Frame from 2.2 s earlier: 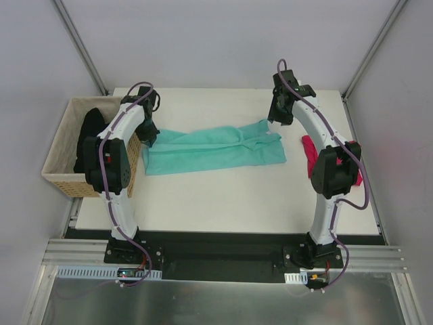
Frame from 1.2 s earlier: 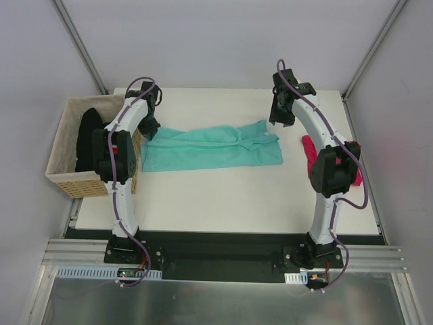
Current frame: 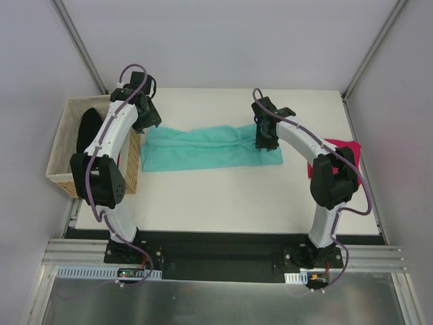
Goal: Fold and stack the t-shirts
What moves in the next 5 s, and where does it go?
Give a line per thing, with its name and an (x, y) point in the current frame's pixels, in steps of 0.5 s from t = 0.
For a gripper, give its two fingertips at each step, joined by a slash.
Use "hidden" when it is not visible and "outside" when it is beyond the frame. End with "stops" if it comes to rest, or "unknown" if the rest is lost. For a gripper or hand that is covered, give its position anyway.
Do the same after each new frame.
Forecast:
teal t-shirt: (212, 148) (212, 148) (212, 148) (212, 148) (212, 148) (212, 148) (212, 148) (212, 148) (213, 148) (214, 154) (216, 164)
robot's left gripper: (144, 131)/(155, 126) (147, 138)/(158, 133) (143, 141)/(155, 137) (142, 141)/(154, 137) (142, 144)/(154, 140) (151, 151)/(163, 148) (162, 157)/(173, 155) (163, 157)/(174, 155) (160, 164)/(171, 161) (161, 168)/(172, 166) (161, 180)/(172, 178)
robot's right gripper: (260, 150)/(267, 150) (254, 147)/(260, 147) (252, 145)/(257, 145) (251, 134)/(256, 134) (256, 120)/(263, 121) (274, 133)/(276, 133) (273, 149)/(274, 149) (272, 148)/(272, 149) (269, 152)/(270, 152) (271, 161)/(271, 162) (275, 173)/(275, 174)

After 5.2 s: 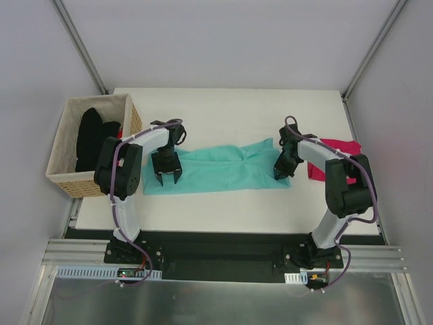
teal t-shirt: (217, 169) (219, 173) stops
robot's left gripper: (162, 184)/(173, 182) (162, 193)/(174, 192) (164, 190)/(176, 189) (164, 185)/(176, 183) (164, 173)/(177, 172) (164, 159)/(176, 157) (163, 156)/(176, 154) (164, 157)/(176, 155) (162, 165)/(174, 163) stops
robot's right gripper: (277, 178)/(277, 178) (280, 185)/(281, 186) (284, 180)/(286, 181) (281, 150)/(285, 151) (271, 143)/(276, 144) (273, 131)/(277, 132) (270, 134)/(275, 136) (267, 138)/(271, 140) (267, 147)/(268, 147) (268, 132)/(268, 132) (271, 145)/(271, 145)

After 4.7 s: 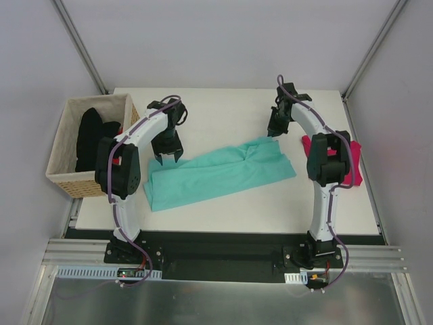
teal t-shirt: (221, 174) (221, 176) (223, 173) (224, 167) (225, 165) (226, 164) (226, 164) (227, 161) (227, 158) (225, 159) (223, 162)
robot's left gripper: (161, 164)/(174, 161) (161, 165)/(173, 163) (163, 159)/(176, 157) (163, 160)/(175, 158) (161, 162)/(173, 160) (155, 164)/(167, 161) (154, 165)/(166, 162) (162, 164)/(162, 163) (161, 140)/(161, 140) (150, 145)/(151, 145) (147, 148)/(148, 148)
robot's right gripper: (268, 137)/(269, 137) (270, 143)/(270, 143) (277, 133)/(277, 133) (279, 116)/(279, 116) (278, 131)/(278, 131) (277, 129)/(277, 129) (278, 127)/(278, 127) (279, 127)/(279, 127) (280, 120)/(280, 120) (285, 132)/(285, 132) (290, 136)/(290, 136)

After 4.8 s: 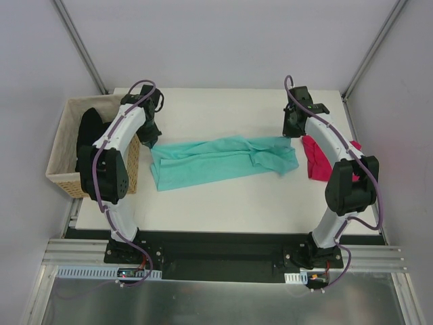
teal t-shirt: (223, 161) (222, 164) (222, 166) (222, 168) (223, 169) (223, 169) (223, 169) (223, 169) (223, 169) (222, 172) (221, 176)
robot's left gripper: (148, 147)/(149, 146) (146, 151)/(147, 151) (147, 161)/(148, 161) (148, 172)/(149, 171) (149, 168)/(156, 167) (150, 158)/(157, 157) (151, 156)/(158, 155) (152, 155)/(158, 154) (150, 161)/(157, 160) (151, 160)/(156, 159) (152, 163)/(158, 162)
robot's right gripper: (289, 136)/(289, 136) (288, 142)/(288, 142) (277, 157)/(278, 157) (276, 171)/(276, 171) (276, 156)/(280, 157) (276, 139)/(280, 140) (275, 153)/(280, 154) (273, 148)/(278, 149) (256, 141)/(261, 142) (247, 161)/(251, 162) (249, 161)/(253, 161)

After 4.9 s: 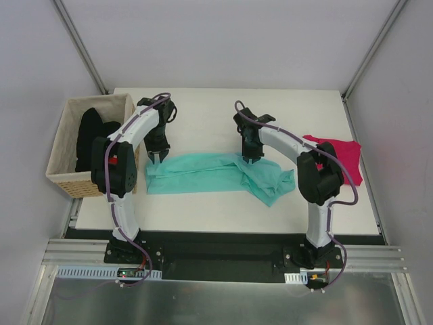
robot's left gripper: (152, 162)/(158, 162) (151, 165)/(157, 164) (150, 167)/(156, 166) (152, 167)/(158, 166) (151, 171)/(157, 170) (152, 169)/(158, 168) (151, 169)/(158, 168) (151, 168)/(158, 167) (152, 167)/(158, 166) (149, 173)/(158, 172) (144, 179)/(154, 176)
robot's right gripper: (249, 162)/(252, 162) (242, 145)/(250, 144) (241, 156)/(249, 155) (242, 161)/(249, 160) (234, 170)/(241, 168) (236, 164)/(243, 162) (237, 157)/(244, 155) (241, 170)/(247, 168) (241, 172)/(248, 171) (243, 164)/(250, 163) (256, 155)/(263, 154)

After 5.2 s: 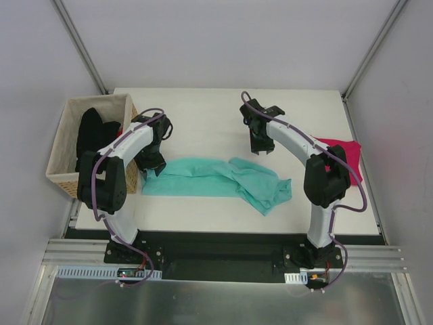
teal t-shirt: (218, 181) (218, 181) (218, 181) (217, 180) (215, 177) (214, 174) stops
robot's left gripper: (143, 179)/(153, 175) (144, 178)/(152, 175) (148, 175)/(149, 175) (153, 159)/(154, 158) (154, 143)/(155, 143) (154, 139)/(155, 139) (156, 142)/(158, 142) (152, 143)/(157, 142) (149, 143)/(154, 141) (148, 146)/(153, 145) (146, 146)/(152, 145)
robot's right gripper: (259, 153)/(266, 153) (263, 149)/(270, 148) (262, 144)/(270, 143) (263, 144)/(271, 144) (264, 144)/(272, 143) (265, 143)/(273, 143) (259, 160)/(268, 159) (256, 176)/(269, 175) (247, 191)/(259, 190) (245, 199)/(258, 198) (251, 198)/(257, 198)

